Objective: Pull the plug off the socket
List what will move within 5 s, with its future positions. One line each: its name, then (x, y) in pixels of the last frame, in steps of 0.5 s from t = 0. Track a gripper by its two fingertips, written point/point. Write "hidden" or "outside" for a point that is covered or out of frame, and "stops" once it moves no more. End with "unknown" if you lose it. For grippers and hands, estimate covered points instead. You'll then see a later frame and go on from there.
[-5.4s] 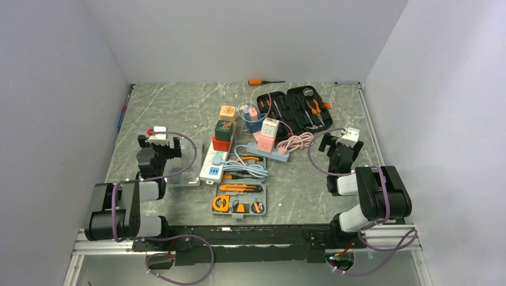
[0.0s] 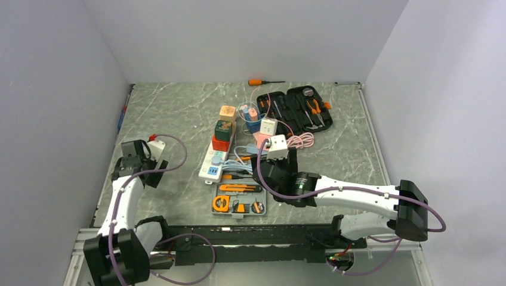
grey tool case: (240, 186) (245, 187) (250, 187) (256, 187) (261, 188) (267, 188) (272, 188) (277, 189) (283, 189) (288, 189) (294, 190)
robot's left gripper: (130, 170)/(152, 180) (126, 182)/(147, 193) (126, 167)/(148, 178) (143, 159)/(163, 169) (147, 161)/(167, 171) (161, 156)/(179, 169) (174, 155)/(189, 172) stops
robot's right gripper: (259, 162)/(284, 157) (257, 164)/(281, 159) (225, 180)/(247, 168) (207, 189)/(226, 175) (209, 190)/(228, 178) (228, 188)/(248, 182) (251, 189)/(271, 188) (275, 178)/(294, 185) (297, 173)/(317, 180) (263, 195)/(277, 192) (259, 207)/(262, 205)

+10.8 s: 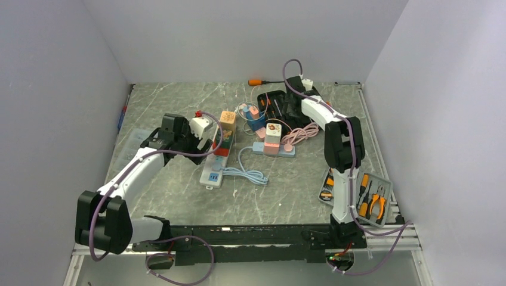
black tool case: (295, 111) (303, 110) (311, 109) (319, 109) (327, 108) (331, 107) stops
light blue coiled cable: (247, 174) (247, 174) (247, 174) (247, 174) (247, 174) (247, 174) (247, 174) hidden hidden (248, 185) (247, 185)
robot's left gripper: (190, 142)/(206, 156) (189, 137)/(206, 151) (193, 133)/(209, 148) (192, 133)/(209, 148) (190, 134)/(207, 150) (186, 138)/(203, 153) (168, 143)/(188, 155) (170, 150)/(189, 163) (172, 151)/(190, 165) (172, 150)/(190, 164) (174, 155)/(186, 176)
robot's right gripper: (290, 114)/(303, 118) (294, 111)/(300, 113) (329, 111)/(333, 113) (336, 112)/(340, 114) (321, 103)/(331, 107) (291, 84)/(312, 89) (243, 157)/(265, 150) (227, 178)/(245, 165) (223, 173)/(239, 162) (224, 175)/(233, 168) (226, 173)/(228, 171)

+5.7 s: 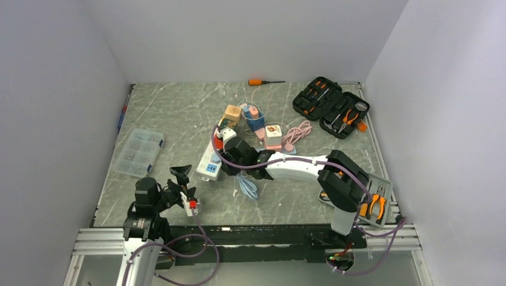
robot's left gripper: (192, 166)/(196, 187) (197, 160)/(200, 176) (202, 161)/(202, 173) (206, 173)/(205, 176) stops
robot's right gripper: (223, 167)/(226, 165) (223, 167)/(226, 165) (221, 168)/(224, 166) (221, 172)/(224, 170) (219, 171)/(232, 163) (222, 161)/(236, 150) (217, 168)/(228, 159) (220, 166)/(231, 155) (218, 169)/(228, 156) (217, 182)/(227, 164) (224, 178)/(231, 165)

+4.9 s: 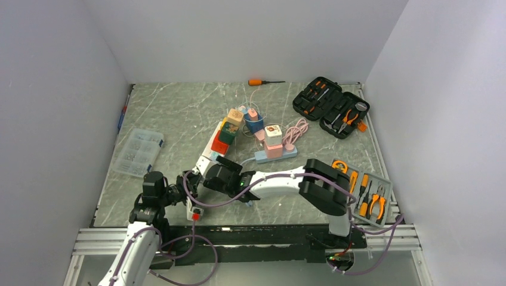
light blue plug: hidden hidden hidden (210, 155) (209, 154) hidden hidden hidden hidden (226, 174) (226, 174)
light blue coiled cable: (240, 190) hidden hidden (243, 177) (243, 177) hidden hidden hidden hidden (246, 200) (246, 200)
robot's left gripper: (203, 171)/(202, 176) (200, 169)/(199, 174) (200, 169)/(199, 173) (200, 168)/(199, 173) (199, 165)/(197, 170) (200, 176)/(198, 181) (201, 175)/(199, 180) (199, 169)/(196, 176) (195, 169)/(189, 187) (186, 146)/(188, 170) (196, 142)/(201, 168)
robot's right gripper: (222, 179)/(230, 164) (222, 172)/(229, 159) (220, 169)/(226, 159) (220, 163)/(222, 159) (219, 156)/(221, 153) (235, 132)/(239, 129) (235, 141)/(239, 139) (233, 176)/(237, 173) (226, 194)/(241, 182) (250, 150)/(272, 148) (289, 136)/(306, 146)

